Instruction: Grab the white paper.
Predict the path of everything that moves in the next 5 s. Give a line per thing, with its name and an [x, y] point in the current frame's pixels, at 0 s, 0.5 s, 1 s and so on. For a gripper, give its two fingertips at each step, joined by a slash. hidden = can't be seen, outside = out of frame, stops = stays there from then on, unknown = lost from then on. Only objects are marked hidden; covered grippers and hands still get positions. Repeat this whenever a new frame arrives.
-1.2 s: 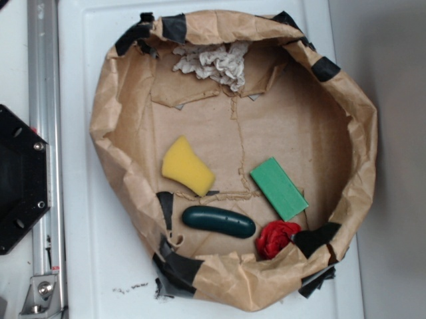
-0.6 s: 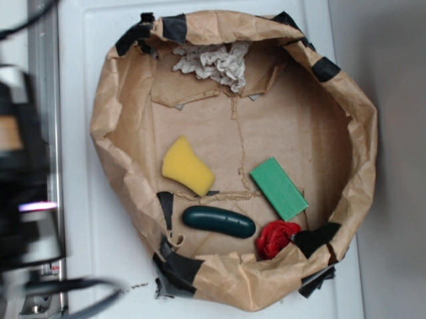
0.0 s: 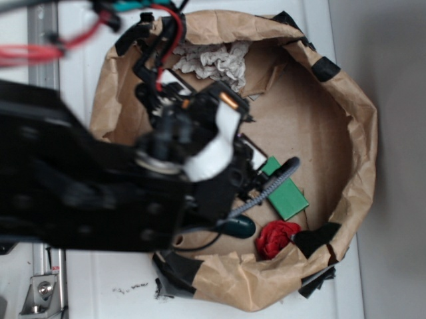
crumpled white paper: [213, 62] [213, 62] [213, 62] [213, 62] [213, 62] [214, 62] [218, 58] [222, 54] [227, 52] [257, 69] [275, 96]
robot's right gripper: [182, 78]/[240, 125] [205, 68]/[257, 105] [205, 68]/[257, 104] [205, 68]/[257, 104] [166, 61]/[221, 93] [180, 42]/[232, 71] [189, 25]/[240, 53] [190, 29]/[220, 45] [206, 32]/[220, 40] [240, 53]/[253, 65] [233, 67]/[245, 81]

